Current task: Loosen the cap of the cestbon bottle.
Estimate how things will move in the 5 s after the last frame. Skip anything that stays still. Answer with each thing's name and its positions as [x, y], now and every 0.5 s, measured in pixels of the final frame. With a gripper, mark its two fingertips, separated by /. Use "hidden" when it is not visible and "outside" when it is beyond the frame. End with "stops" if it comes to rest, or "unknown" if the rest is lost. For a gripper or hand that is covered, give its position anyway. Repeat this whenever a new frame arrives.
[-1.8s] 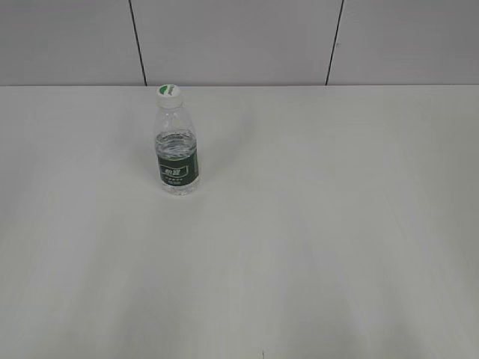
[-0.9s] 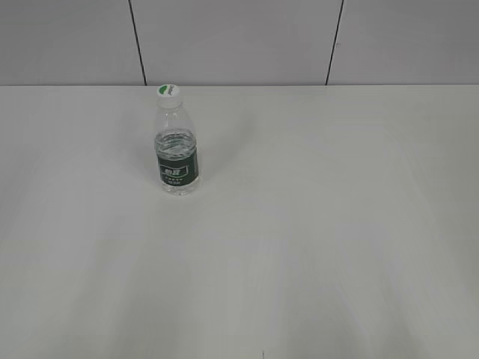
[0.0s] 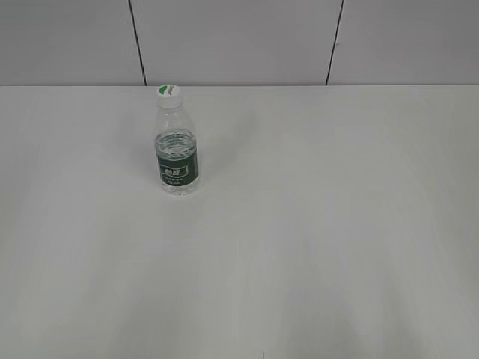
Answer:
robot's left gripper: outside outside outside outside/[17, 84] [30, 86]/[53, 88] [73, 97]/[84, 109] [117, 138]/[120, 154] [140, 141]/[143, 158] [143, 139]/[147, 156] [163, 153]/[167, 172] [194, 146]/[203, 165]

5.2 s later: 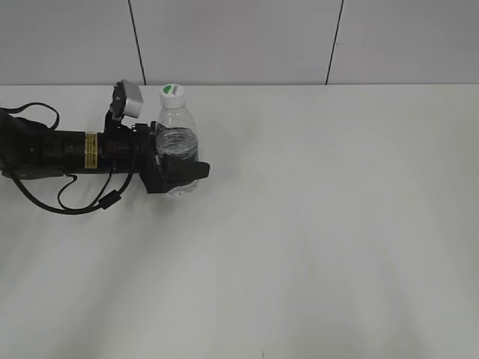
clear water bottle with green label and white cap: [177, 145] [180, 152] [181, 153] [187, 153] [209, 157] [231, 160] [235, 161] [240, 162] stops
robot's left gripper: [201, 148]/[209, 167] [205, 160]/[211, 177] [206, 162]/[211, 178] [206, 162]/[211, 177] [238, 173]/[242, 190] [254, 164]/[259, 181] [255, 167]/[259, 185] [263, 173]/[266, 192] stops
robot's right gripper: outside outside outside outside outside outside outside [369, 34]/[412, 45] [270, 68]/[310, 76] [246, 84]/[282, 91] [241, 86]/[276, 92]

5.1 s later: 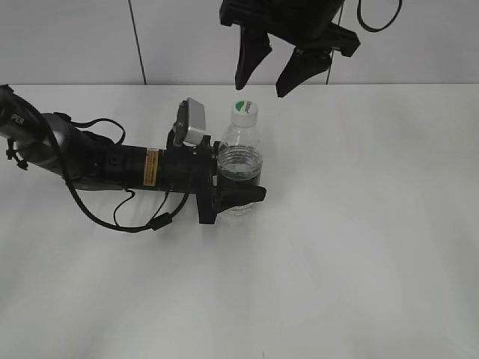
robot's right gripper: [239, 88]/[274, 94] [225, 114]/[259, 116] [226, 115]/[260, 117] [227, 115]/[261, 116] [227, 123]/[260, 124] [226, 126]/[259, 127] [227, 125]/[260, 126] [233, 122]/[256, 122] [233, 123]/[254, 121] [234, 126]/[251, 119] [236, 127]/[248, 117]

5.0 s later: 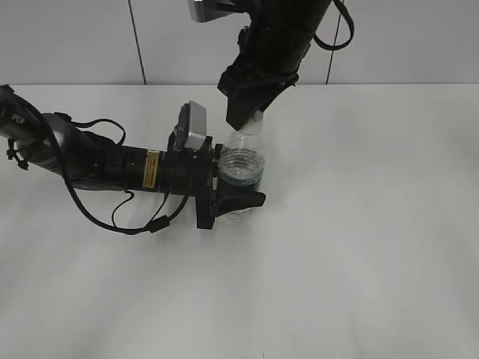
clear water bottle with green label and white cap: [242, 166] [243, 166] [244, 165] [245, 165] [245, 165] [245, 163] [244, 160] [244, 158] [244, 153] stops
robot's left gripper: [263, 176]/[266, 197] [263, 175]/[266, 196] [263, 175]/[266, 196] [263, 174]/[266, 195] [263, 174]/[266, 195] [264, 174]/[267, 195] [264, 174]/[267, 195] [264, 168]/[268, 188] [264, 163]/[268, 183] stops
robot's right gripper: [236, 127]/[248, 117] [239, 128]/[247, 115] [245, 129]/[249, 113] [250, 128]/[252, 112] [247, 129]/[249, 112] [241, 132]/[244, 111] [238, 122]/[246, 100] [241, 101]/[267, 88] [239, 88]/[276, 91] [231, 106]/[268, 112] [233, 107]/[269, 112]

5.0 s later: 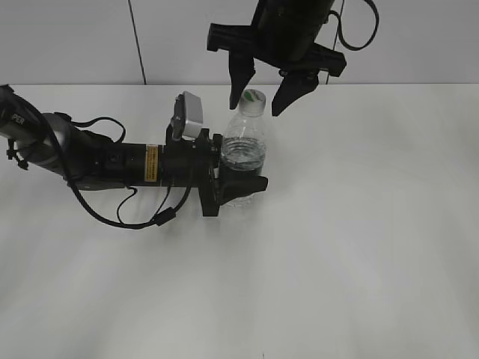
clear water bottle with green label and white cap: [243, 152] [244, 152] [244, 152] [243, 155] [242, 158] [241, 161] [240, 164] [240, 167] stops
robot's left gripper: [264, 162]/[268, 181] [264, 162]/[268, 181] [264, 162]/[268, 181] [263, 163]/[268, 182] [264, 167]/[268, 187] [263, 172]/[267, 192] [263, 176]/[266, 197] [263, 179]/[265, 200] stops
robot's right gripper: [233, 107]/[269, 112] [233, 107]/[269, 112] [240, 108]/[265, 111] [240, 112]/[262, 111] [242, 117]/[259, 108] [246, 121]/[256, 108] [251, 124]/[254, 108] [254, 126]/[249, 109] [258, 126]/[244, 109] [253, 127]/[238, 110] [252, 127]/[237, 109]

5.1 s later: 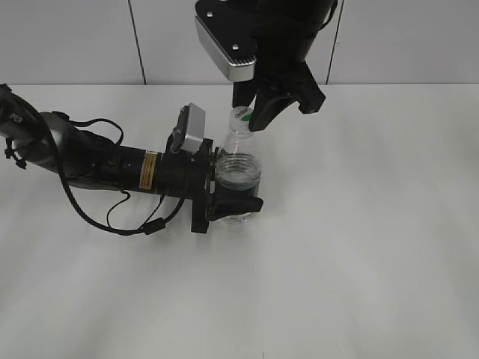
robot's right gripper: [252, 127]/[237, 109] [250, 129]/[233, 105] [250, 130]/[235, 101] [249, 130]/[238, 101] [246, 131]/[239, 102] [239, 115]/[240, 86] [223, 70]/[255, 61] [233, 75]/[273, 80] [228, 86]/[269, 93] [224, 113]/[263, 119] [224, 117]/[263, 122]

